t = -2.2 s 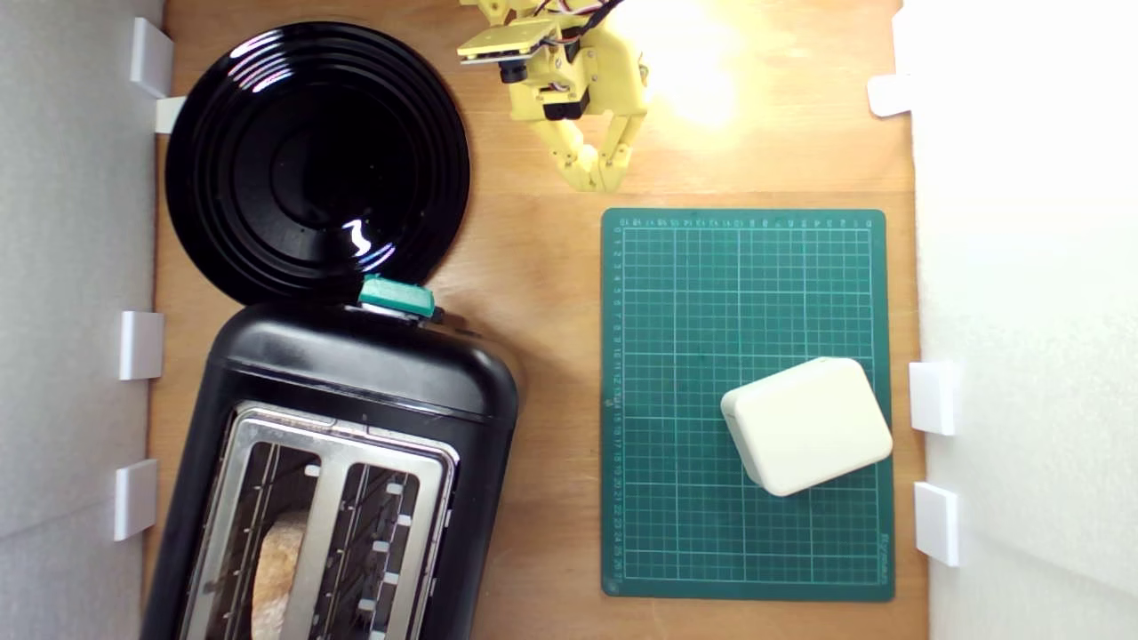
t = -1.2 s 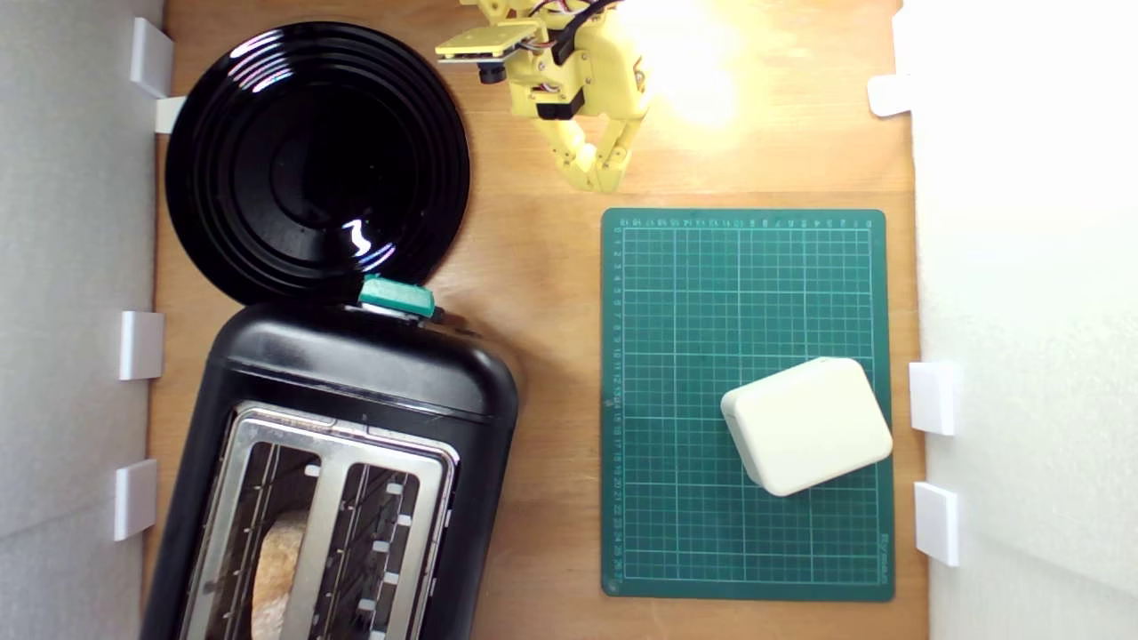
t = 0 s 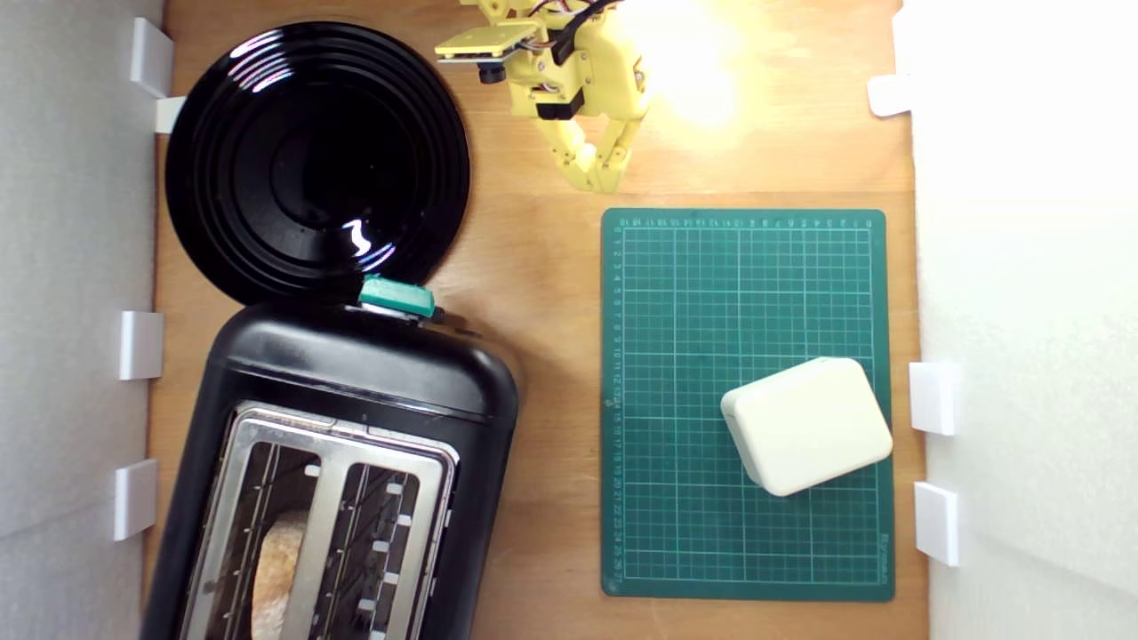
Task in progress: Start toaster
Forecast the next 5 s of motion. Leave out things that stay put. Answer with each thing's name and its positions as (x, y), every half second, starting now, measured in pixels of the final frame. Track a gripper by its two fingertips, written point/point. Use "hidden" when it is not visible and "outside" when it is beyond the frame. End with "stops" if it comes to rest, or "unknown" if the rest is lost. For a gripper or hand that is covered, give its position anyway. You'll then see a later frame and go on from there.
slice of bread: (277, 580) (277, 580) (277, 580) (277, 580) (277, 580) (277, 580) (277, 580) (280, 577) (284, 572) (297, 564) (301, 561)
yellow gripper: (589, 188)/(601, 188) (554, 186)/(568, 186) (509, 192)/(525, 193) (441, 210)/(461, 214) (404, 234)/(423, 239) (389, 261)/(407, 267) (374, 289)/(392, 295) (378, 302)/(395, 307) (395, 304)/(411, 309) (407, 311)/(421, 315) (410, 313)/(424, 317)

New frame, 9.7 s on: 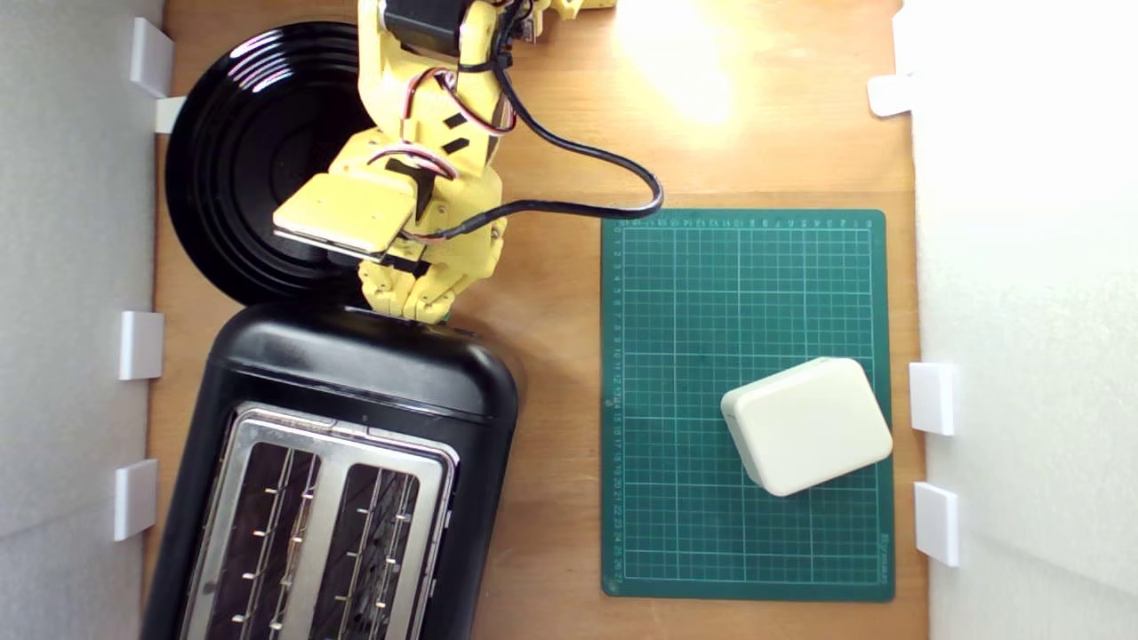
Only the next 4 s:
yellow gripper: (395, 315)/(411, 318) (429, 265)/(445, 268) (452, 197)/(468, 201) (498, 190)/(512, 194) (521, 197)/(533, 200) (541, 200)/(552, 204) (550, 199)/(561, 203) stops

